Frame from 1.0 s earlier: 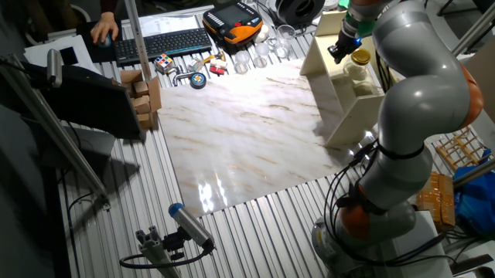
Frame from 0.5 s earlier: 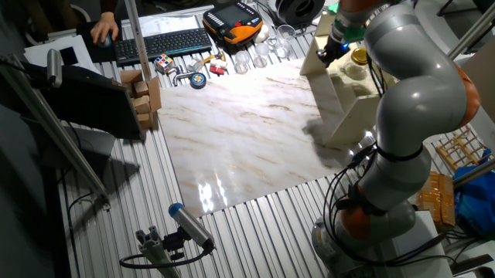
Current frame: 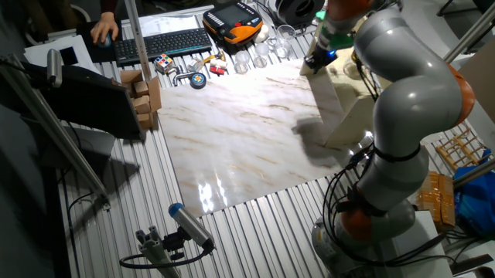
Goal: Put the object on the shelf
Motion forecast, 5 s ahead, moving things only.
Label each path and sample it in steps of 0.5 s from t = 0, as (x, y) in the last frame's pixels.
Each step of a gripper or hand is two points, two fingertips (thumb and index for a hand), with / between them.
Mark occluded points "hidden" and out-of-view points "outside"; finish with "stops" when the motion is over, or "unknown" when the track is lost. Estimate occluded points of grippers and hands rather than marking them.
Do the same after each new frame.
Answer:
human hand: (114, 39)/(103, 41) (114, 39)/(103, 41) (114, 39)/(103, 41) (114, 39)/(103, 41) (114, 39)/(103, 41) (117, 34)/(106, 37) (177, 30)/(172, 34) (193, 31)/(188, 35) (194, 34)/(189, 37) stops
gripper: (312, 73)/(312, 73) (302, 82)/(302, 82) (295, 90)/(295, 90) (291, 97)/(291, 97) (294, 100)/(294, 100) stops

